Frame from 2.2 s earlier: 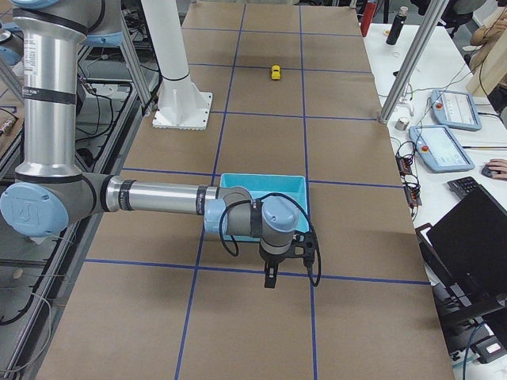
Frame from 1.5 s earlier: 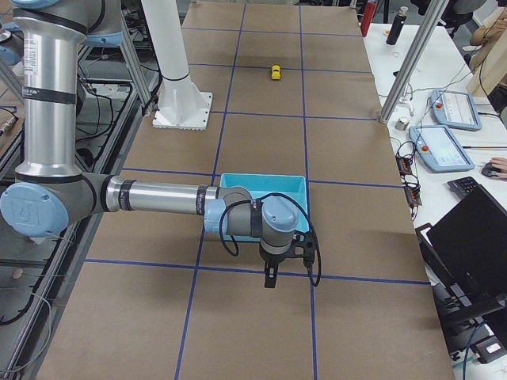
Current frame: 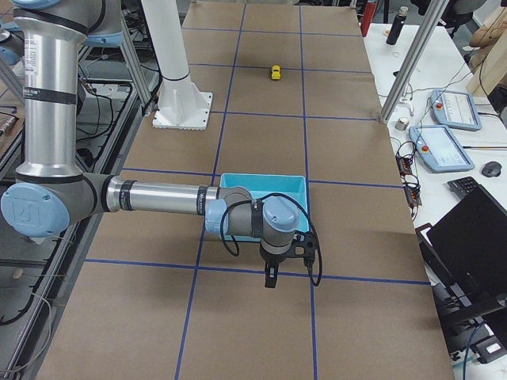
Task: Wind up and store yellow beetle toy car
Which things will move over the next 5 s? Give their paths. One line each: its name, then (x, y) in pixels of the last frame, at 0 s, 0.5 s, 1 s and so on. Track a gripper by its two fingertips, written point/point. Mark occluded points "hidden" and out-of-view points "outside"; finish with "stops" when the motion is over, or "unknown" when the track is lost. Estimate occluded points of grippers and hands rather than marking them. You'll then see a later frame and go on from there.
robot's left gripper: outside outside (284, 6)/(273, 12) (285, 16)/(272, 22) (283, 31)/(268, 34) (289, 41)/(273, 43) (287, 52)/(272, 53) (287, 62)/(271, 62) (284, 67)/(269, 67) (283, 71)/(268, 70) (284, 73)/(269, 73)
robot's right gripper: (271, 254)/(269, 282) (271, 254)/(269, 282) (269, 257)/(267, 285) (268, 259)/(266, 287) (268, 259)/(266, 287) (268, 258)/(266, 286) (268, 258)/(266, 286) (268, 258)/(266, 286) (268, 259)/(265, 287) (268, 258)/(265, 286) (261, 248)/(258, 276)

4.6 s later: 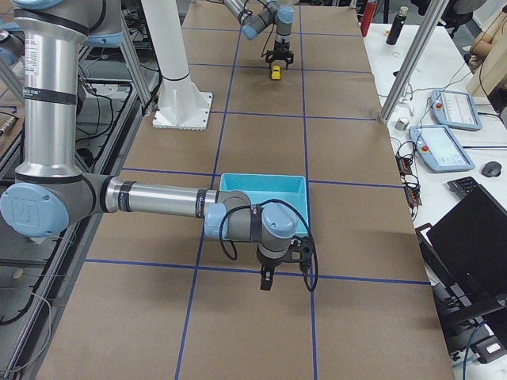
robot's left gripper: (283, 71)/(268, 71) (284, 73)/(269, 73) (282, 74)/(270, 74) (278, 75)/(274, 75) (276, 74)/(276, 74) (276, 71)/(276, 71) (275, 75)/(275, 75) (274, 83)/(274, 83) (271, 84)/(271, 84) stops
robot's right gripper: (267, 257)/(265, 285) (261, 248)/(258, 276) (261, 256)/(258, 284) (261, 258)/(257, 286) (261, 258)/(257, 286) (260, 260)/(256, 288) (258, 263)/(254, 291) (256, 264)/(252, 293) stops

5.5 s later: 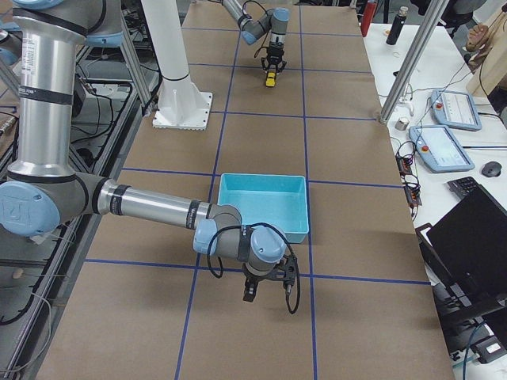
yellow beetle toy car: (271, 79) (271, 75) (271, 71) (271, 68) (270, 67) (269, 63) (268, 60) (267, 65) (265, 90) (263, 112) (262, 122)
robot's left gripper: (269, 81)/(269, 81) (268, 78)/(268, 78) (269, 73)/(269, 73) (268, 70)/(268, 70) (268, 69)/(268, 69) (266, 66)/(266, 66) (266, 57)/(265, 57) (272, 46)/(258, 45) (271, 43)/(258, 42) (273, 41)/(259, 41) (278, 36)/(266, 38)

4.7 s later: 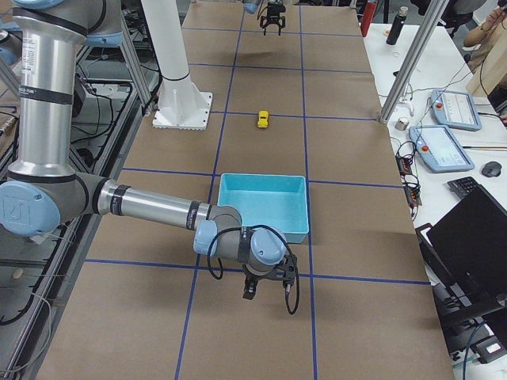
robot's left gripper: (275, 39)/(262, 39) (281, 32)/(270, 35) (286, 21)/(279, 27) (283, 9)/(280, 16) (278, 0)/(278, 7) stops
robot's right gripper: (253, 263)/(247, 291) (254, 262)/(248, 290) (254, 260)/(249, 288) (260, 248)/(257, 276) (260, 213)/(264, 237) (250, 174)/(262, 193) (255, 137)/(272, 148) (259, 115)/(277, 121) (267, 118)/(283, 123) (265, 109)/(281, 114) (252, 114)/(268, 118)

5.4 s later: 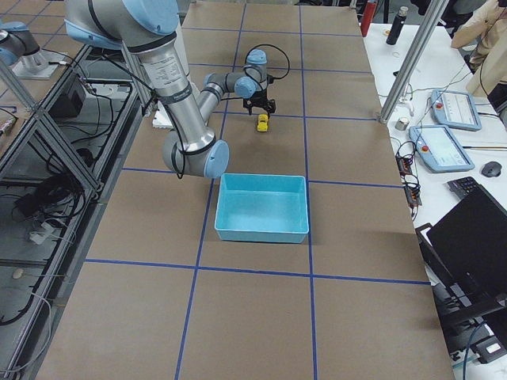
yellow beetle toy car: (262, 123) (262, 123) (262, 123) (262, 122) (263, 119) (263, 117) (267, 124) (269, 147) (268, 175) (265, 190) (263, 204)
robot's right gripper: (252, 116)/(269, 119) (253, 119)/(270, 121) (254, 120)/(271, 122) (256, 121)/(269, 123) (257, 123)/(270, 125) (260, 120)/(268, 122) (263, 121)/(273, 123) (267, 145)/(277, 149) (266, 183)/(276, 189) (266, 205)/(276, 210) (263, 205)/(273, 210)

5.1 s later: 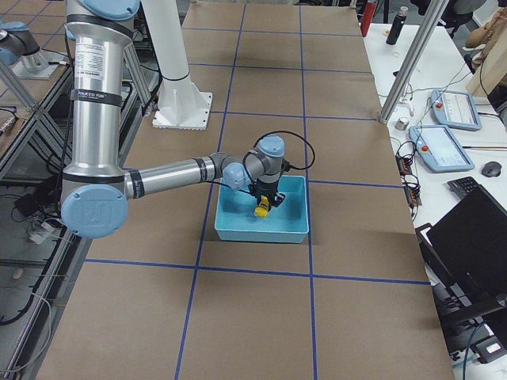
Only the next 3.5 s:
robot's right gripper: (260, 204)/(270, 209) (253, 205)/(263, 210) (246, 201)/(266, 209) (250, 202)/(270, 214) (257, 222)/(269, 246) (254, 243)/(254, 272) (251, 249)/(249, 278) (250, 251)/(247, 280)

